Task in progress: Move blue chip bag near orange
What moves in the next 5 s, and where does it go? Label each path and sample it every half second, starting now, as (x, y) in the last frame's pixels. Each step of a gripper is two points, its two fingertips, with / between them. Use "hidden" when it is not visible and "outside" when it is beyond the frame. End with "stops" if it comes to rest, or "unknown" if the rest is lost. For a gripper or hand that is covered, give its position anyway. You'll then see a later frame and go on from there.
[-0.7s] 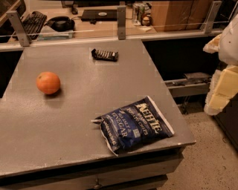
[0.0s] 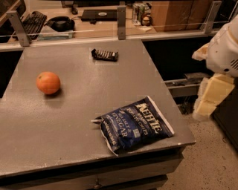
blue chip bag: (133, 125) (133, 125) (132, 125) (133, 122) (136, 111) (138, 99) (136, 94) (128, 87) (118, 79) (109, 74) (102, 73)
robot gripper: (199, 118)/(193, 56) (172, 127)/(167, 74) (146, 137)/(141, 91) (129, 138)/(125, 101) (132, 121)/(129, 94) (135, 105)/(133, 87) (132, 97)/(131, 83) (125, 91)/(124, 77) (115, 82)/(114, 69) (106, 76)/(106, 64) (99, 75)/(100, 63)

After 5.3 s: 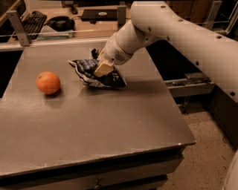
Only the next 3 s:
blue chip bag: (98, 74) (95, 77) (90, 85) (90, 87) (91, 87) (91, 86) (91, 85)
robot gripper: (95, 75)/(96, 64) (92, 80)/(92, 64) (91, 89)/(93, 54) (92, 88)/(95, 49) (97, 84)/(100, 42) (105, 78)/(108, 34) (112, 72)/(116, 26)

